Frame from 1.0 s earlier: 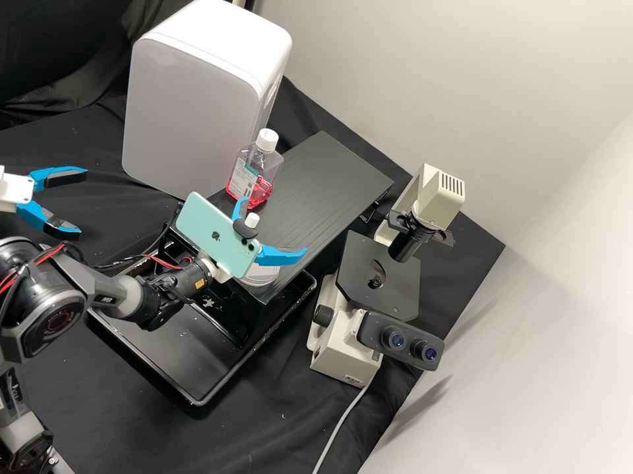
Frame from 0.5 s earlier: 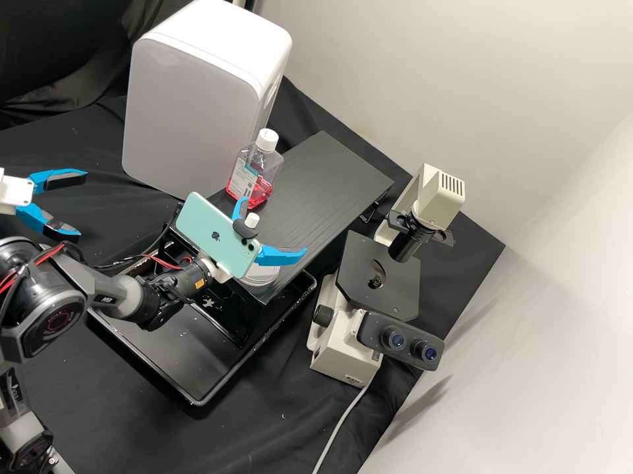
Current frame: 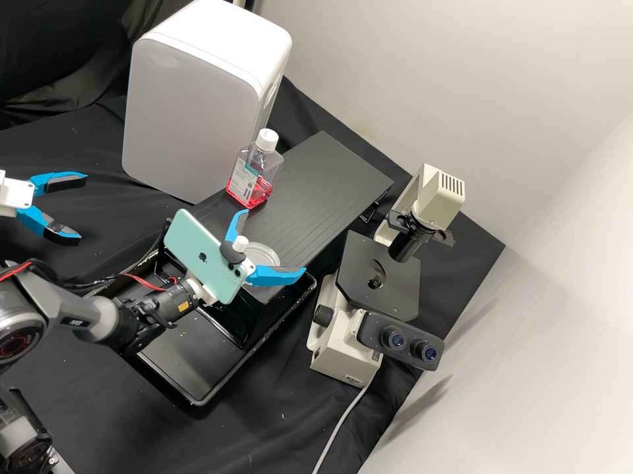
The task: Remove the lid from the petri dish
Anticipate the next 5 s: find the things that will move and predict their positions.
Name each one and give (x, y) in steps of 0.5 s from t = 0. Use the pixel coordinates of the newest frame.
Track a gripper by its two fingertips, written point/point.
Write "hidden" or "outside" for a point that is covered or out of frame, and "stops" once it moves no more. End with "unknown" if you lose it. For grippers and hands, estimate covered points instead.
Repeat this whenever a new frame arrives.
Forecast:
right gripper: (247, 210)/(306, 269) (228, 226)/(287, 282) (224, 227)/(281, 283) (227, 225)/(283, 281) (232, 223)/(288, 279) (237, 224)/(293, 279) (244, 225)/(298, 283) (245, 225)/(300, 284) (244, 225)/(298, 283) (242, 225)/(297, 282) (237, 223)/(293, 278)

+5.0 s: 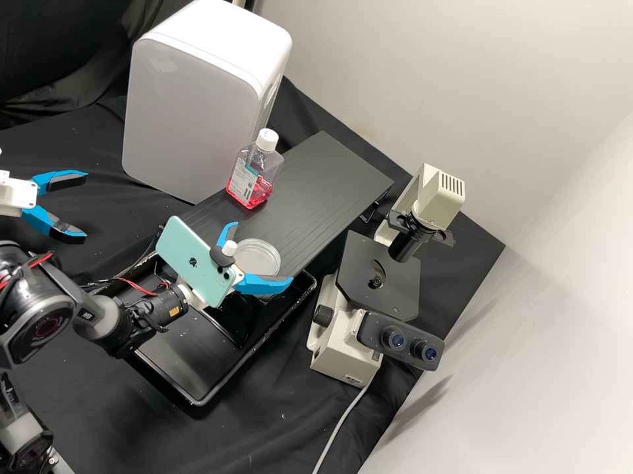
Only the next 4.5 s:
clear round petri dish lid: (256, 259) (256, 259) (257, 259) (259, 261) (260, 261) (262, 260) (263, 257) (257, 252) (246, 244) (236, 236)
right gripper: (237, 223)/(293, 277) (240, 226)/(292, 279) (244, 228)/(290, 277) (249, 230)/(288, 272) (251, 231)/(288, 272) (253, 230)/(290, 271) (256, 227)/(293, 269) (249, 221)/(287, 263) (237, 214)/(277, 253) (225, 206)/(266, 244)

